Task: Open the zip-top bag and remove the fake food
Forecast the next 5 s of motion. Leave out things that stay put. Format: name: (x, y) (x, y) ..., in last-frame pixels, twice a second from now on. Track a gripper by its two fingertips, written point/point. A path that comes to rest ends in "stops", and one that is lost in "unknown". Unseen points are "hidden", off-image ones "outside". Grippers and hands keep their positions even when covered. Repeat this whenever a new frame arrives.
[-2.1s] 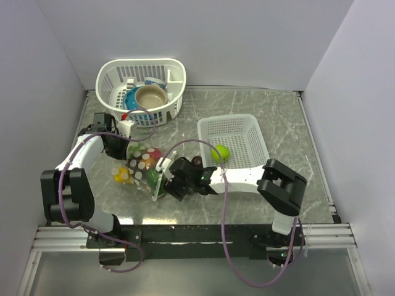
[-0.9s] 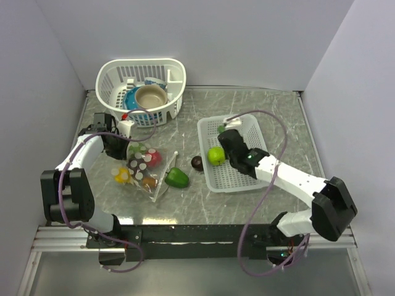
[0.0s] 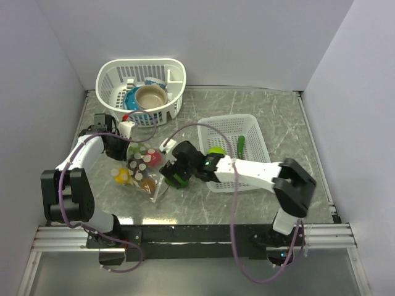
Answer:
small white perforated basket: (235, 152) (235, 152) (235, 152) (235, 152) (235, 152) (245, 151) (252, 150) (256, 149) stops
green apple: (217, 156) (217, 156) (217, 156) (217, 156) hidden hidden hidden (241, 155) hidden (242, 160) (243, 158)
green bell pepper: (177, 178) (173, 179) hidden (238, 153) (238, 152) (245, 149) (250, 147) (253, 147) (254, 147) hidden (255, 149)
slender green chili pepper: (241, 149) (241, 149) (242, 153) (245, 153) (245, 150) (253, 147) (258, 146) (262, 146) (263, 146) hidden (263, 146)
small dark plum: hidden hidden (197, 163) (197, 163) (197, 163) (206, 166) (210, 168) hidden hidden hidden (241, 138)
robot's right gripper: (171, 181)/(184, 165) (170, 187)/(178, 176) (191, 139)/(205, 132) (225, 148)/(245, 147) (166, 150)/(184, 138) (186, 170)/(202, 160) (193, 165)/(210, 154) (202, 175)/(217, 164) (202, 166)/(214, 159) (229, 138)/(250, 139) (195, 155)/(216, 147)

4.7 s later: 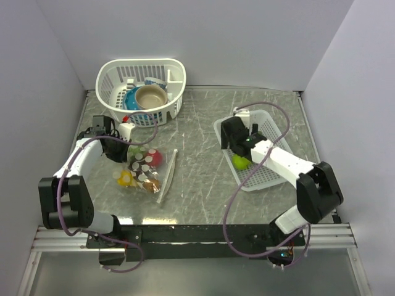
clear polka-dot zip-top bag: (147, 171) (146, 171) (144, 173) (145, 174) (146, 175) (146, 175) (146, 175) (149, 175) (153, 175) (155, 174) (156, 173)
bright red round fruit: (153, 158) (155, 158) (157, 160) (159, 161) (159, 161) (158, 162) (157, 162) (164, 167) (172, 172) (189, 172) (215, 161)
orange-brown fruit: (151, 186) (149, 185) (149, 185) (149, 187) (150, 188) (153, 190) (155, 192) (159, 191) (163, 190) stops
dark maroon apple: (139, 169) (139, 169) (142, 170) (143, 171) (144, 172) (144, 174) (144, 176) (147, 177) (150, 179) (151, 179) (152, 176)
bumpy light green fruit: (137, 152) (139, 153) (141, 154) (143, 155) (144, 156) (145, 156) (145, 157) hidden hidden hidden hidden
yellow pear: (127, 179) (125, 178) (126, 177) (127, 177) (127, 178) (128, 180) (128, 182) (130, 184) (133, 186) (135, 186) (135, 184)
robot's left gripper: (126, 160)/(126, 160) (128, 161)/(128, 161) (134, 162)/(134, 162) (136, 163)/(136, 163) (137, 165)/(137, 165) (138, 166)/(138, 166) (138, 167)/(138, 167) (142, 178)/(142, 178) (144, 178)/(144, 178) (143, 171)/(143, 171) (144, 167)/(144, 167)
robot's right gripper: (228, 143)/(249, 143) (186, 168)/(204, 158) (161, 178)/(177, 165) (160, 183)/(176, 171) (162, 180)/(175, 171) (155, 180)/(170, 170) (152, 174)/(169, 163) (148, 172)/(163, 164) (168, 181)/(181, 173) (187, 176)/(201, 169) (235, 138)/(255, 143)

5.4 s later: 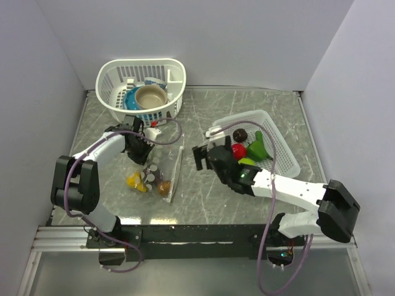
orange-brown fruit: (165, 187) (164, 185) (162, 184) (159, 186) (154, 189) (149, 189) (148, 189) hidden hidden hidden (234, 139)
dark maroon apple: (152, 175) (152, 172) (151, 172) (150, 173) (147, 176) (145, 175) (144, 175) (147, 174) (153, 175) (161, 179) (161, 180)
yellow pear: (136, 182) (136, 178) (134, 177) (132, 177) (131, 175) (129, 173) (129, 172) (128, 171) (133, 172) (141, 175) (142, 175)
robot's left gripper: (145, 164)/(145, 164) (146, 162)/(146, 162) (146, 163)/(146, 163) (146, 165)/(146, 165) (146, 164)/(146, 164) (146, 163)/(146, 163) (147, 164)/(147, 164) (146, 166)/(146, 166) (145, 156)/(145, 156) (145, 156)/(145, 156) (134, 166)/(134, 166)
robot's right gripper: (198, 154)/(218, 148) (176, 190)/(188, 177) (168, 187)/(180, 173) (170, 181)/(182, 168) (160, 193)/(171, 177) (150, 200)/(159, 182) (146, 194)/(157, 178) (159, 191)/(166, 181) (207, 140)/(219, 139) (227, 138)/(247, 142) (222, 143)/(243, 145)

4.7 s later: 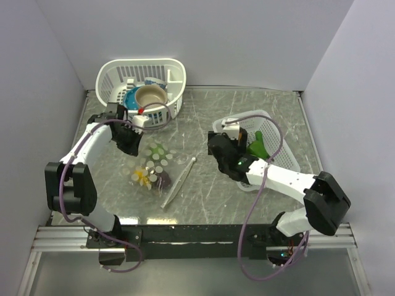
clear polka-dot zip-top bag: (157, 171) (157, 169) (155, 170) (153, 173) (152, 174) (154, 174) (155, 175) (155, 175) (154, 174) (151, 173) (147, 171)
small dark plum: hidden (239, 135) (239, 135) (239, 135) (239, 135) (239, 135) (239, 135) hidden (251, 131) stops
orange-brown fruit: (238, 137) (231, 140) (228, 142) stops
dark maroon apple: (161, 180) (161, 180) (161, 180) (161, 181) (163, 183) (180, 170) (197, 155) hidden (237, 132) stops
bumpy light green fruit: (157, 152) (159, 151) (159, 156) (158, 163) (160, 165) (163, 165) (164, 165) (164, 165) (163, 164) (161, 161) (159, 158)
yellow pear: (141, 176) (143, 174) (144, 176) (144, 180) (147, 182) (149, 182) (149, 181) (149, 181) (149, 181) (149, 179) (149, 178)
robot's left gripper: (137, 154)/(137, 155) (136, 164)/(136, 164) (142, 159)/(142, 159) (138, 169)/(138, 169) (144, 173)/(144, 173) stops
robot's right gripper: (217, 142)/(238, 143) (196, 160)/(216, 154) (181, 188)/(194, 177) (165, 189)/(178, 176) (155, 190)/(170, 176) (171, 186)/(184, 176) (227, 140)/(244, 142) (206, 149)/(227, 146) (180, 178)/(180, 178) (160, 185)/(170, 175) (157, 166)/(172, 157)

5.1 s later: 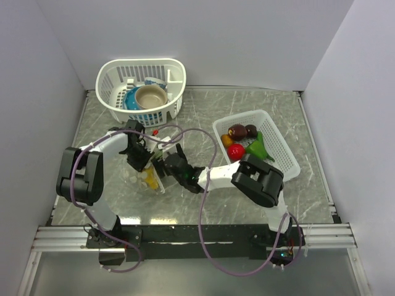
clear polka-dot zip-top bag: (147, 171) (146, 171) (152, 171) stops
small white perforated basket: (256, 149) (256, 149) (256, 149) (256, 149) (244, 151) (241, 152) stops
green apple: hidden (248, 166) (248, 166) (248, 166) (243, 169) (248, 172) (252, 174) (247, 173) stops
green bell pepper: (256, 150) (256, 150) (256, 150) (256, 150) (246, 153) (242, 154) stops
slender green chili pepper: (263, 146) (263, 146) (263, 146) (263, 146) (255, 151) (252, 154) stops
bright red round fruit: (236, 152) (236, 152) (236, 152) hidden hidden hidden (222, 151) stops
orange-brown fruit: (226, 141) (226, 141) (226, 141) (226, 141) (218, 139) stops
bumpy light green fruit: (159, 158) (157, 160) (172, 167) hidden (218, 147) (224, 160) (229, 170) stops
robot's right gripper: (157, 165)/(172, 155) (149, 169)/(162, 160) (165, 173)/(176, 166) (218, 141)/(235, 143) (211, 151)/(232, 149) (180, 175)/(198, 164) (172, 178)/(178, 173) (176, 188)/(181, 183) (180, 187)/(185, 182) (178, 182)/(184, 177) (163, 190)/(176, 177)

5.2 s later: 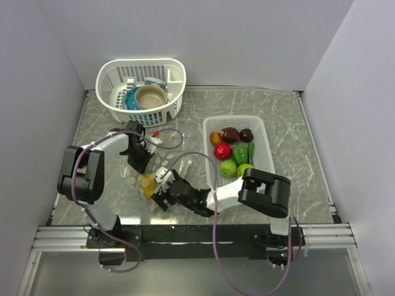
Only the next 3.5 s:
clear polka-dot zip-top bag: (153, 173) (153, 173) (154, 173) (155, 173) (156, 173) (163, 163) (159, 170) (158, 171)
bumpy light green fruit: (228, 168) (228, 168) (228, 168) (228, 168) (228, 168) (228, 168) (223, 178) (223, 179)
yellow pear: (147, 185) (143, 184) (154, 181) (166, 179) (186, 171) (237, 139) (229, 161) (227, 164)
robot's left gripper: (143, 174)/(143, 174) (143, 174)/(143, 174) (145, 174)/(145, 174) (145, 174)/(145, 174) (142, 171)/(142, 171) (148, 146)/(148, 146) (142, 146)/(153, 157) (143, 134)/(158, 143)
robot's right gripper: (155, 198)/(168, 182) (137, 193)/(150, 177) (137, 188)/(151, 175) (154, 186)/(163, 178) (175, 175)/(185, 166) (232, 137)/(246, 139) (227, 139)/(248, 143) (233, 133)/(255, 137)

